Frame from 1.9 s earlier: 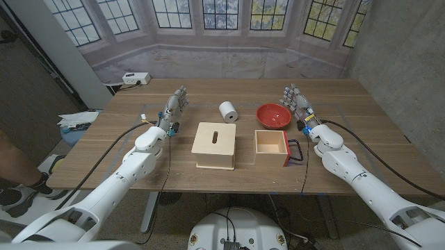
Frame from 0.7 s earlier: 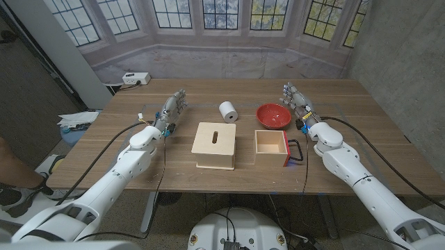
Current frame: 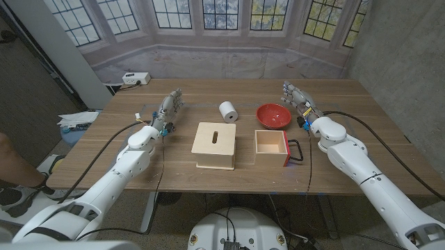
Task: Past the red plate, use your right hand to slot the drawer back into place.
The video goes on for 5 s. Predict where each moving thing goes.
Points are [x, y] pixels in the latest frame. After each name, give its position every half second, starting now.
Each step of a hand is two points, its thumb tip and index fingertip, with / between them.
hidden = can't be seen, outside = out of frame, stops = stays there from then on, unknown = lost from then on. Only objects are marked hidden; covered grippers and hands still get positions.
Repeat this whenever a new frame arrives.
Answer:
left robot hand: [175, 94]/[179, 89] [172, 95]/[176, 89] [170, 96]/[175, 90] [170, 96]/[175, 91] [172, 97]/[177, 91] [174, 97]/[179, 91] [174, 97]/[179, 92] [175, 98]/[180, 93] [177, 99]/[182, 94] [178, 100]/[184, 95] [180, 100]/[186, 96]
right robot hand: [284, 87]/[286, 82] [283, 89]/[283, 84] [283, 91]/[281, 86] [282, 92]/[279, 87] [283, 94]/[280, 90] [284, 98]/[280, 95] [286, 104]/[281, 101] [283, 111]/[277, 108] [285, 115]/[279, 111] [291, 115]/[286, 112] [295, 114]/[290, 111]

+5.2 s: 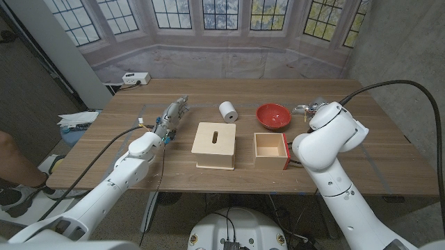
left robot hand: [181, 101]/[186, 96] [182, 101]/[188, 96] [184, 101]/[189, 97] [185, 101]/[191, 97] [186, 101]/[191, 97] [186, 102]/[193, 97] [186, 104]/[193, 99] [186, 108]/[193, 103] [184, 113]/[192, 108] [183, 117]/[192, 112] [181, 120]/[191, 115]
right robot hand: [296, 114]/[292, 111] [293, 118]/[288, 116] [289, 123]/[284, 122] [286, 129]/[281, 127] [284, 136]/[281, 131] [282, 140]/[280, 133] [279, 141]/[278, 134] [276, 142]/[275, 133] [273, 142]/[273, 133] [271, 143]/[271, 134] [269, 143]/[270, 134]

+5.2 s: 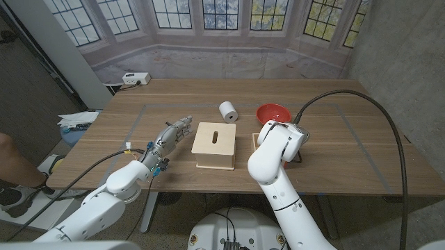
wooden drawer with red front and black handle: [270, 151] [270, 151] [270, 151] [269, 150] [269, 150] [268, 149] [267, 149] [266, 147] [265, 146] stops
left robot hand: [181, 122]/[191, 117] [180, 125]/[191, 120] [179, 128]/[191, 124] [178, 130]/[190, 125] [178, 131]/[190, 126] [178, 131]/[191, 127] [180, 132]/[194, 127] [183, 133]/[196, 128] stops

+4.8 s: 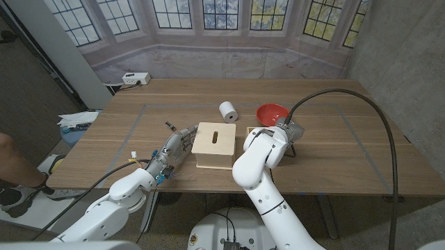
wooden drawer with red front and black handle: [264, 145] [261, 145] [257, 144] [255, 144] [253, 144] [252, 144] [252, 144] [252, 144] [251, 144] [248, 143] [247, 143]
right robot hand: [262, 139]/[264, 131] [259, 139]/[260, 131] [255, 138]/[257, 131] [253, 138]/[255, 130] [251, 138]/[253, 130] [250, 138]/[251, 130] [250, 138]/[252, 130] [250, 138]/[251, 130] [249, 138]/[250, 130] [247, 137]/[249, 130] [245, 137]/[248, 129]

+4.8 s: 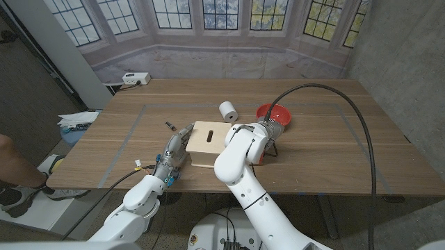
wooden drawer with red front and black handle: [247, 143] [246, 142] [248, 141] [249, 139] [251, 138] [252, 138] [251, 136] [252, 136] [254, 135] stops
wooden box with slotted top: [209, 144] [212, 142] [215, 140] [218, 138] [221, 136] [222, 136] [221, 135] [222, 135] [223, 134] [225, 133] [229, 131]
left robot hand: [184, 130]/[194, 124] [189, 129]/[197, 123] [190, 129]/[198, 123] [192, 129]/[199, 122] [192, 128]/[199, 122] [190, 130]/[199, 123] [190, 130]/[200, 124] [191, 130]/[201, 125] [192, 130]/[202, 126] [193, 131]/[202, 126] [196, 129]/[206, 125]
right robot hand: [245, 137]/[248, 129] [245, 136]/[248, 128] [247, 135]/[250, 127] [249, 133]/[252, 126] [251, 132]/[254, 125] [252, 131]/[255, 124] [251, 130]/[254, 122] [252, 129]/[255, 122] [254, 129]/[257, 121] stops

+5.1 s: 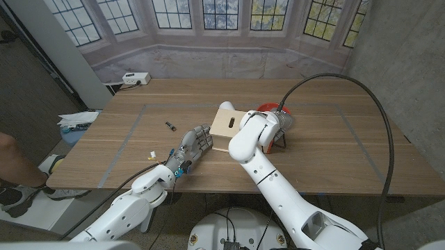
wooden box with slotted top: [230, 131] [236, 131] [239, 132] stops
left robot hand: [197, 128]/[207, 125] [202, 128]/[211, 124] [203, 128]/[214, 124] stops
right robot hand: [255, 128]/[258, 120] [254, 127]/[257, 119] [255, 127]/[257, 119] [255, 126]/[257, 118] [254, 125]/[256, 117] [255, 123]/[256, 116] [256, 122]/[256, 114] [258, 121]/[258, 113] [260, 120]/[260, 112] [265, 122]/[264, 114] [268, 124]/[267, 116]

